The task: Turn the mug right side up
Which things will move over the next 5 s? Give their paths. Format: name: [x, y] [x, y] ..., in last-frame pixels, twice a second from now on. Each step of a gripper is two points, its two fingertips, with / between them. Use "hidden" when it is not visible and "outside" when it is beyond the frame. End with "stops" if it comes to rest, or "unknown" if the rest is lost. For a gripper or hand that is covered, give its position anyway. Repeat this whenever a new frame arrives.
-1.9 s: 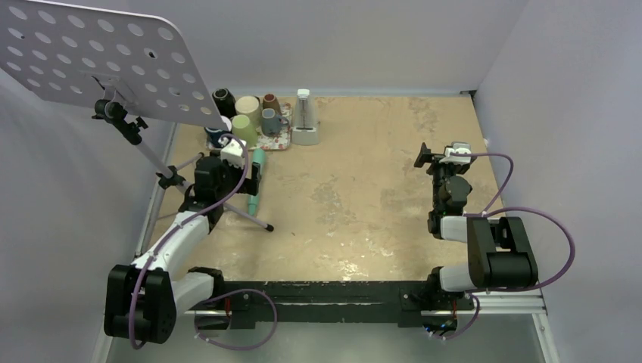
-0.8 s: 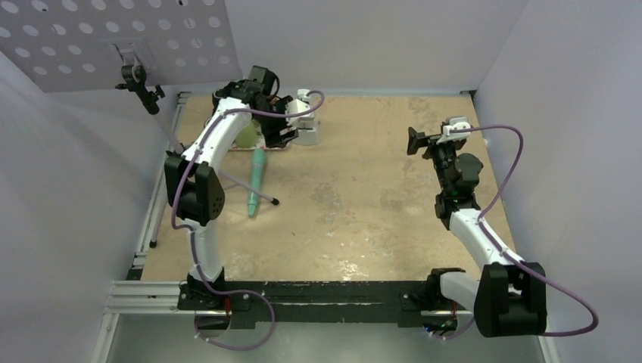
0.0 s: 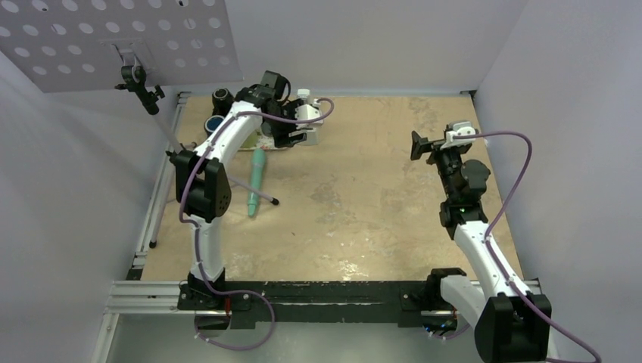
perforated music stand on tripod: [136, 98] [136, 98] [136, 98] [136, 98] [136, 98] [141, 96] [143, 97] [156, 103] [172, 110] [185, 108] [198, 105]
robot's left gripper: [291, 125]/[293, 145] [286, 122]/[291, 143] [259, 157]/[264, 181] [193, 161]/[223, 180] [144, 135]/[185, 136] [153, 107]/[172, 107] [155, 110]/[171, 111] [163, 120]/[179, 123] [183, 118]/[197, 121] [196, 105]/[207, 108] [202, 105]/[212, 107]
robot's right gripper: [414, 131]/[445, 126] [414, 136]/[445, 130] [407, 138]/[438, 130] [398, 141]/[429, 130] [395, 142]/[425, 130] [392, 143]/[422, 129] [390, 145]/[418, 130] [342, 135]/[366, 109] [239, 141]/[252, 104] [216, 137]/[230, 106] [202, 152]/[213, 129]

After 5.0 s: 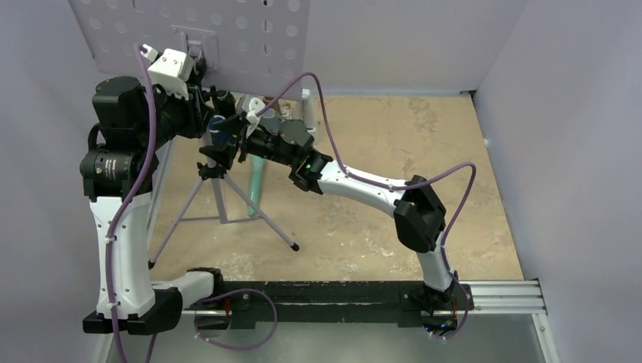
perforated music stand on tripod: [199, 104] [197, 103] [211, 102] [247, 90] [280, 75] [383, 57] [501, 55] [507, 60] [500, 55] [505, 57] [507, 57]
teal toy microphone: [256, 183] [256, 183] [259, 183] [276, 189] [307, 204] [335, 230] [359, 266] [362, 271] [360, 255] [359, 248] [359, 248]
robot's left gripper: [203, 104]/[212, 107] [204, 106]/[214, 108] [189, 96]/[227, 119] [190, 101]/[227, 128] [196, 104]/[231, 131] [201, 106]/[234, 134] [215, 122]/[243, 146] [215, 123]/[243, 147] [215, 123]/[242, 147] [216, 125]/[243, 150] [220, 130]/[246, 153]
robot's right gripper: [200, 150]/[211, 128] [195, 136]/[197, 132] [209, 136]/[212, 132] [239, 113]/[242, 109] [261, 88]/[265, 84] [361, 32]/[368, 29] [481, 30]/[488, 30] [472, 58]/[478, 59] [470, 47]/[475, 48] [470, 38]/[495, 40] [468, 48]/[499, 50]

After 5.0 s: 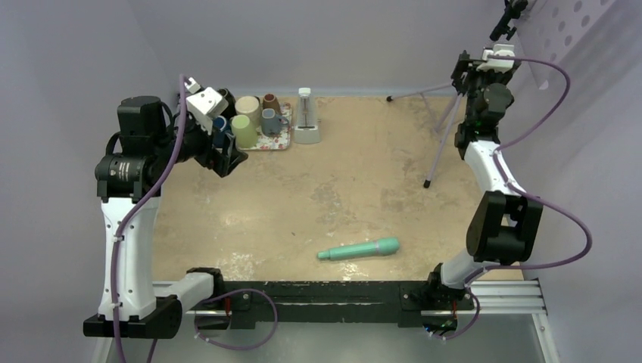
teal toy microphone: [359, 249] [361, 259] [362, 271] stops
grey mug: [271, 121] [271, 121] [271, 121] [271, 121] [270, 123] [265, 126] [266, 129] [267, 132] [270, 143] [274, 151] [278, 150]
robot's left gripper: [221, 131]/[246, 153] [222, 145]/[247, 160] [235, 138]/[255, 152] [273, 111]/[280, 131] [281, 109]/[288, 128] [277, 119]/[279, 133] [276, 120]/[275, 127] [276, 120]/[276, 121] [272, 128]/[272, 128] [274, 138]/[275, 138] [278, 137]/[278, 137]
robot's right gripper: [465, 51]/[496, 54] [419, 79]/[452, 76] [362, 124]/[387, 109] [363, 130]/[388, 115] [368, 138]/[393, 127] [368, 138]/[393, 127] [370, 139]/[395, 128] [371, 138]/[397, 127] [330, 149]/[352, 138] [288, 148]/[305, 141] [273, 150]/[286, 149]

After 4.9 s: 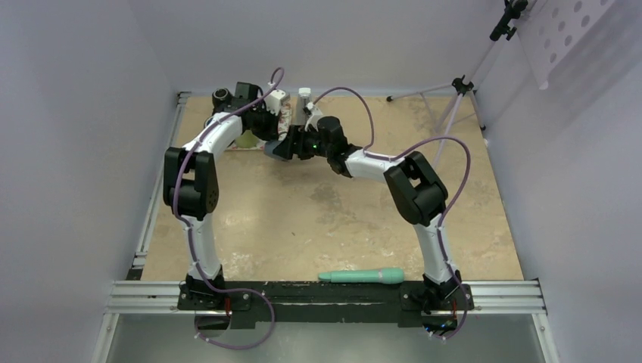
grey mug: [277, 149] [284, 150] hidden [375, 194] stops
robot's left gripper: [277, 137]/[277, 137] [272, 134]/[282, 139] [263, 138]/[278, 146] [260, 140]/[275, 150] [247, 107]/[266, 123] [265, 108]/[282, 112] [269, 111]/[285, 115] [266, 109]/[276, 114] [265, 114]/[272, 118] [267, 113]/[275, 117] [265, 117]/[273, 122]
robot's right gripper: [274, 151]/[289, 150] [281, 151]/[282, 151] [340, 166]/[342, 166] [365, 199]/[367, 199] [356, 187]/[373, 183] [359, 177]/[374, 174] [356, 157]/[370, 154] [360, 154]/[374, 150] [365, 156]/[380, 153] [368, 154]/[384, 151] [371, 152]/[387, 149]

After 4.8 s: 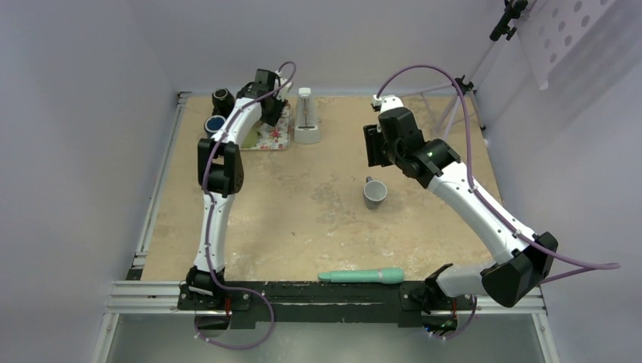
brown striped mug: hidden hidden [280, 118] [278, 128] [277, 129] [269, 104] [276, 91] [289, 91] [296, 96] [378, 124] [416, 163]
robot's left gripper: [265, 119]/[274, 124] [267, 113]/[272, 116] [270, 119]/[271, 120] [267, 135]/[272, 138] [268, 142]/[269, 142] [258, 121]/[259, 122] [267, 110]/[268, 110] [288, 117]/[289, 117] [296, 124]/[297, 124] [284, 131]/[299, 139] [260, 129]/[281, 143]
robot's right gripper: [370, 153]/[387, 149] [375, 149]/[392, 146] [382, 147]/[399, 144] [383, 151]/[401, 148] [387, 150]/[405, 148] [351, 141]/[377, 137] [311, 117]/[331, 113] [292, 112]/[304, 111] [298, 102]/[298, 102] [376, 105]/[377, 105] [411, 171]/[412, 171]

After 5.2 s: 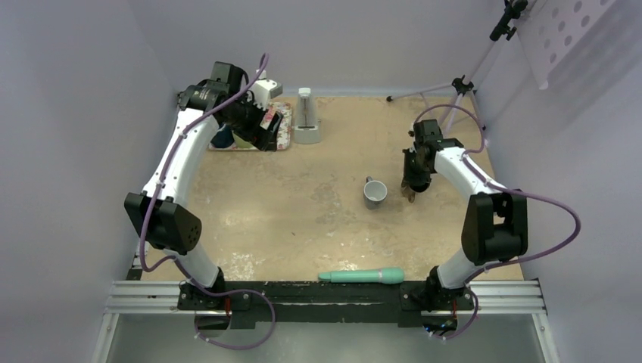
light green mug: [244, 130] [244, 130] [244, 130] [244, 130] [262, 132] [268, 129] [268, 129] [270, 129] stops
robot's left gripper: [254, 133]/[276, 148] [241, 131]/[264, 147] [226, 113]/[245, 124] [243, 122]/[259, 129] [267, 125]/[281, 131] [245, 99]/[258, 111] [247, 115]/[256, 127] [257, 134]/[262, 146] [252, 96]/[261, 105] [250, 107]/[258, 115] [248, 119]/[256, 129]
robot's right gripper: [405, 184]/[405, 184] [395, 178]/[409, 179] [399, 163]/[414, 164] [399, 166]/[414, 167] [399, 166]/[414, 166] [399, 166]/[415, 167] [401, 166]/[417, 166] [401, 166]/[416, 167] stops

